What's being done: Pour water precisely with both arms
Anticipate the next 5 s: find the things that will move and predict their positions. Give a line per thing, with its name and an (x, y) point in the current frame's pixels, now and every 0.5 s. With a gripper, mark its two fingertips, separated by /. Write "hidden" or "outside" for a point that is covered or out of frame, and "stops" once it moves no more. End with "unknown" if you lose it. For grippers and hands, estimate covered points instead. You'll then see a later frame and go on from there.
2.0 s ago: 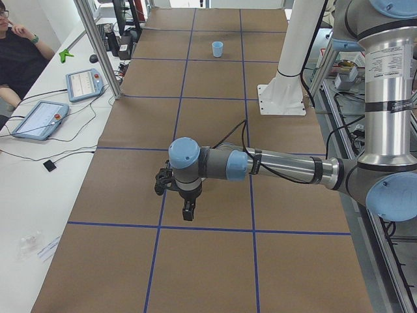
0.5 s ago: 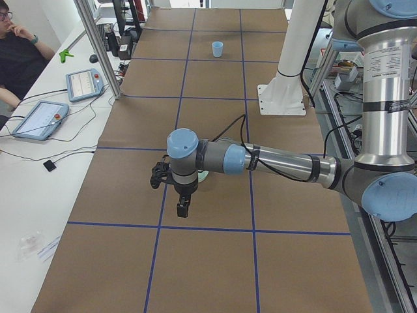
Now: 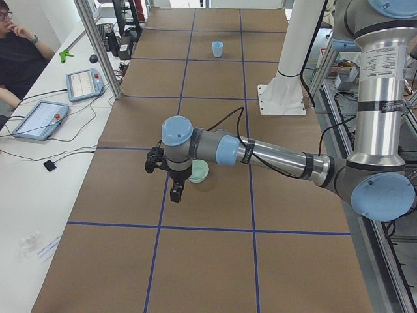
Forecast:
pale green bowl: (197, 171) (197, 171) (197, 171) (197, 171) (197, 171) (197, 171) (196, 164) (191, 136) (187, 110) (188, 105) (190, 99)
robot's left gripper: (175, 195)/(182, 175) (180, 175)/(181, 156) (189, 182)/(189, 165) (194, 186)/(195, 170) (198, 189)/(199, 173) (198, 187)/(199, 177) (200, 177)/(200, 176) (194, 155)/(194, 154) (193, 110)/(193, 109) (203, 93)/(203, 92) (198, 95)/(198, 95)

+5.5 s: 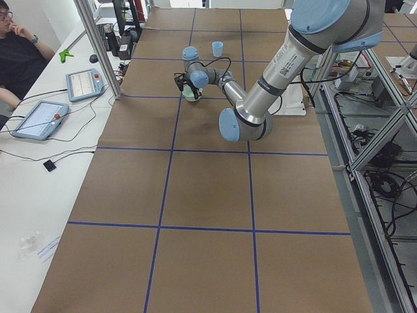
robot's left gripper: (197, 99)/(197, 99) (197, 100)/(193, 93) (191, 92)/(185, 80) (191, 93)/(185, 81) (192, 95)/(186, 83) (191, 98)/(185, 86) (190, 100)/(184, 88) stops
robot's right gripper: (204, 8)/(204, 3) (203, 7)/(203, 2) (195, 1)/outside (201, 3)/outside (210, 14)/(210, 7) (215, 24)/(218, 17) (224, 35)/(226, 27) (230, 42)/(231, 34) (230, 49)/(232, 42) (228, 53)/(230, 46) (227, 53)/(228, 45)

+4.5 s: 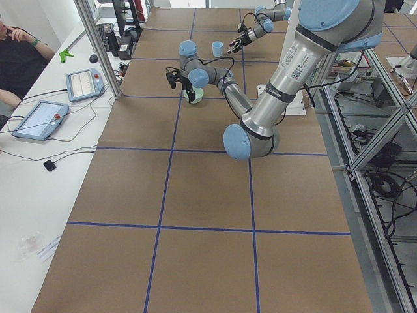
light blue cup: (218, 49) (218, 49) (218, 49) (218, 49) (218, 49) (216, 48) (214, 47) (210, 45) (200, 39) (194, 40) (190, 45)
robot's left gripper: (190, 102)/(185, 90) (191, 103)/(185, 91) (190, 104)/(185, 92) (190, 104)/(185, 92) (190, 104)/(185, 92) (190, 105)/(185, 93) (190, 105)/(184, 93) (190, 104)/(185, 93) (190, 103)/(185, 91) (186, 110)/(183, 97) (177, 121)/(177, 108)
robot's right gripper: (228, 53)/(230, 46) (227, 53)/(228, 45) (224, 53)/(225, 44) (222, 53)/(223, 45) (219, 54)/(220, 46) (216, 55)/(217, 47) (214, 53)/(215, 46) (207, 50)/(208, 44) (198, 43)/(198, 37) (188, 47)/(186, 42) (188, 53)/(183, 48)

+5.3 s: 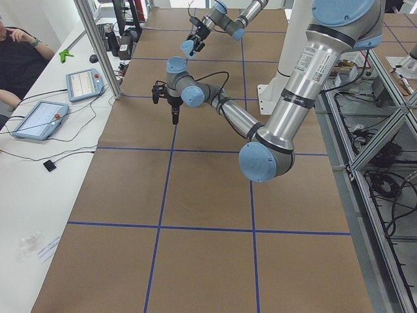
light blue cup: (188, 49) (193, 57) (198, 66) (202, 73) (202, 77) (202, 82) (201, 82) (200, 83) (199, 82) (198, 81) (196, 79)
robot's left gripper: (173, 127)/(173, 113) (165, 140)/(168, 125) (158, 149)/(163, 134) (158, 151)/(162, 136) stops
robot's right gripper: (193, 59)/(187, 55) (201, 71)/(194, 67) (206, 78)/(199, 73) (208, 80)/(202, 75) (209, 85)/(203, 80) (210, 87)/(204, 81) (209, 88)/(202, 81) (208, 87)/(201, 81) (208, 86)/(201, 79) (207, 86)/(200, 79) (203, 86)/(197, 79)

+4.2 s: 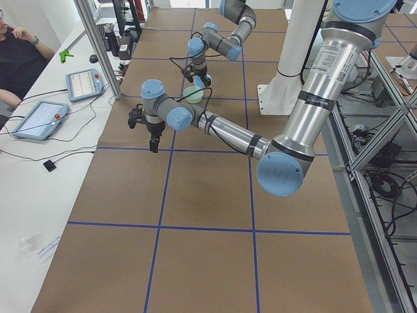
light blue cup: (199, 82) (197, 80) (195, 77) (192, 64) (193, 50) (198, 36) (203, 22) (205, 24) (207, 27) (209, 29) (210, 31)
robot's left gripper: (156, 152)/(160, 136) (156, 151)/(160, 136) (156, 150)/(160, 135) (156, 151)/(160, 135) (156, 150)/(160, 135) (156, 147)/(160, 132) (157, 144)/(160, 129) stops
robot's right gripper: (207, 86)/(201, 79) (205, 86)/(199, 79) (201, 82)/(195, 76) (194, 67)/(190, 61) (192, 50)/(192, 44) (197, 31)/(200, 26) (199, 27)/(204, 22) (201, 28)/(206, 24) (204, 33)/(208, 28) (205, 35)/(209, 30) (206, 35)/(210, 30)

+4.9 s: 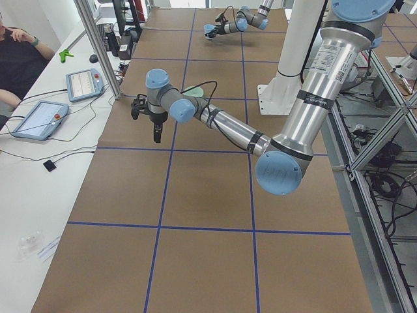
robot's left gripper: (158, 142)/(160, 126) (158, 142)/(160, 126) (158, 141)/(160, 126) (158, 142)/(160, 126) (158, 143)/(161, 127) (164, 130)/(165, 115) (178, 104)/(176, 90) (189, 97)/(187, 84) (194, 102)/(192, 91) (194, 107)/(192, 96) (193, 100)/(193, 99)
robot's right gripper: (206, 35)/(210, 30) (206, 35)/(211, 29) (208, 34)/(212, 27) (209, 34)/(213, 27) (210, 29)/(214, 22) (205, 23)/(208, 14) (194, 15)/(195, 6) (190, 12)/(189, 4) stops

